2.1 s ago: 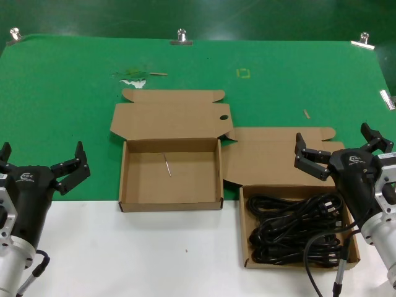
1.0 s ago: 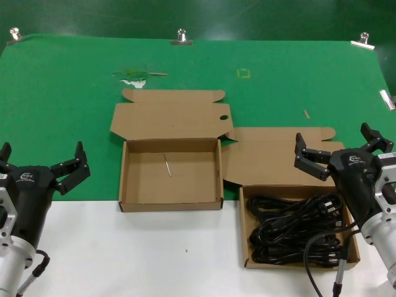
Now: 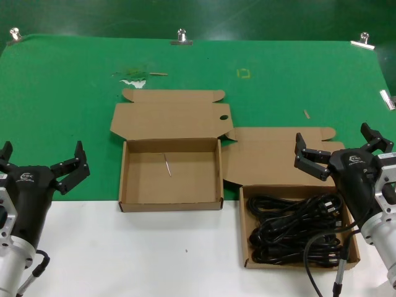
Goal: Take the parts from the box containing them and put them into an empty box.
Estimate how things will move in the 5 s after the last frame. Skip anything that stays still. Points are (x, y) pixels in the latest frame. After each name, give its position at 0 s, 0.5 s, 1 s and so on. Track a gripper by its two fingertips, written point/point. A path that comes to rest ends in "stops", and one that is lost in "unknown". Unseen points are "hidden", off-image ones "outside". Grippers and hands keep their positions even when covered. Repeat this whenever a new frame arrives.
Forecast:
robot's left gripper: (17, 143)/(85, 143) (24, 140)/(81, 140) (39, 136)/(69, 136) (48, 134)/(61, 134) (52, 134)/(57, 134) stops
robot's right gripper: (302, 136)/(365, 128) (299, 140)/(361, 129) (276, 142)/(332, 114) (258, 148)/(296, 94) (269, 207)/(270, 137) (309, 222)/(281, 164) (322, 240)/(284, 189) (314, 244)/(278, 194) (309, 255)/(276, 204) (304, 253)/(277, 208) (293, 239)/(278, 210)

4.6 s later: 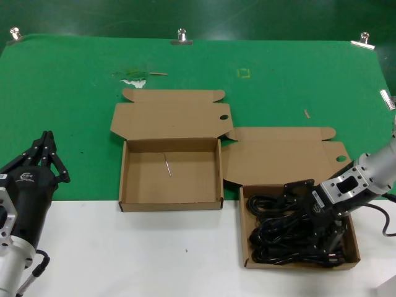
bundled black power cord: (298, 219) (297, 219) (296, 218) (285, 208) (260, 187) (235, 166) (213, 159) (193, 162) (173, 165) (177, 166) (176, 166)
robot's right gripper: (302, 250)/(278, 207) (291, 238)/(278, 212) (283, 231)/(277, 219) (278, 221)/(275, 212) (261, 191)/(258, 182) (227, 169)/(226, 159) (189, 163)/(188, 154) (172, 160)/(171, 151) (160, 171)/(159, 162) (166, 171)/(166, 162) (162, 173)/(162, 164)

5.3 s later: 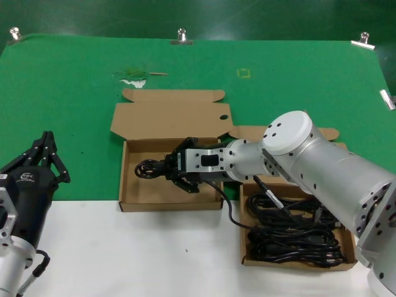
bundled black power cord: (176, 167) (179, 165) (178, 166) (172, 172) (166, 177) (162, 181) stops
robot's left gripper: (52, 134)/(57, 134) (52, 134)/(57, 134) (52, 134)/(57, 134) (52, 134)/(57, 134) (51, 134)/(59, 134) (44, 135)/(64, 135) (29, 138)/(77, 138) (21, 141)/(83, 142) (16, 143)/(86, 144) stops
robot's right gripper: (164, 173)/(164, 165) (166, 171)/(166, 162) (166, 173)/(166, 159) (163, 179)/(164, 149) (162, 182)/(165, 137) (150, 195)/(160, 142) (135, 198)/(161, 148) (150, 182)/(189, 142) (196, 161)/(245, 135) (266, 143)/(324, 130) (302, 136)/(365, 129)

